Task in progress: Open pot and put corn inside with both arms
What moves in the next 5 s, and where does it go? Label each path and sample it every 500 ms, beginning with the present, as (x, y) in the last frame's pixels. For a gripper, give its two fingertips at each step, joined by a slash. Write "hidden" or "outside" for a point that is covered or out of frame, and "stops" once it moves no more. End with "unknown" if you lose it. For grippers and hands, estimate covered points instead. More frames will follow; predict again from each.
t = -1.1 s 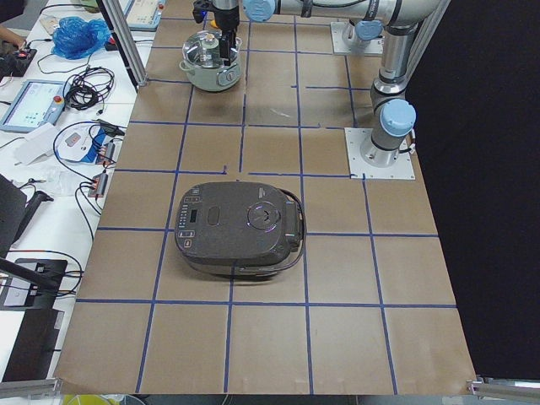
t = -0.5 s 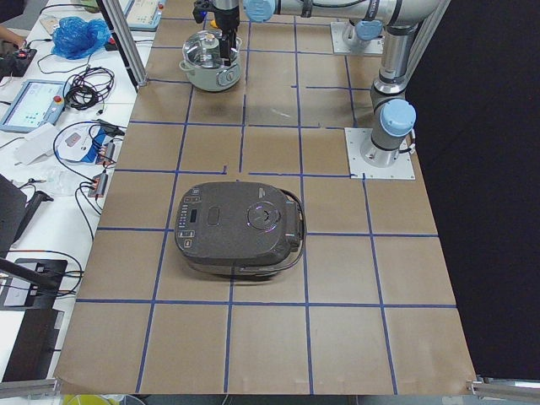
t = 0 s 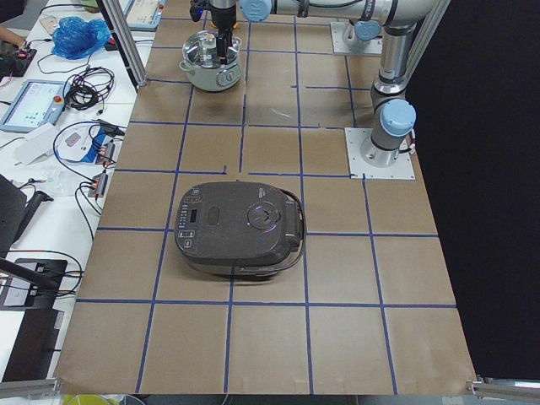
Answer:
glass pot lid: (210, 48) (210, 48) (210, 48) (210, 47) (211, 46) (208, 50) (199, 61) (196, 84) (199, 114) (200, 131) (202, 138)
left gripper: (224, 64)/(224, 57) (214, 54)/(215, 48) (205, 44)/(206, 38) (205, 42)/(206, 36) (207, 41)/(207, 36) (205, 44)/(206, 40) (197, 55)/(197, 51) (193, 77)/(194, 73) (195, 109)/(196, 104) (196, 127)/(197, 122) (200, 125)/(201, 119)
right gripper: outside outside (220, 27)/(220, 21) outside outside outside outside outside outside (213, 40)/(213, 35) outside

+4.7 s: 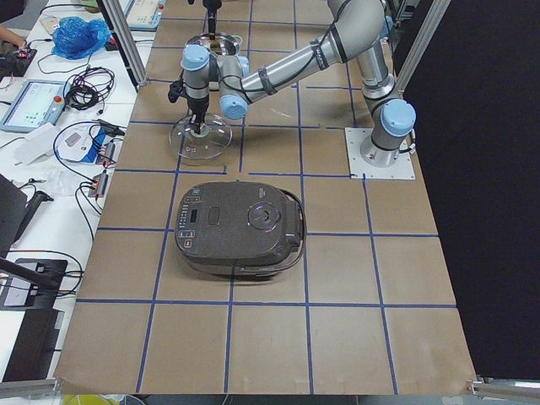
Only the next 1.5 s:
left gripper: (197, 132)/(197, 127) (202, 121)/(202, 115) (207, 110)/(207, 103) (211, 101)/(211, 94)

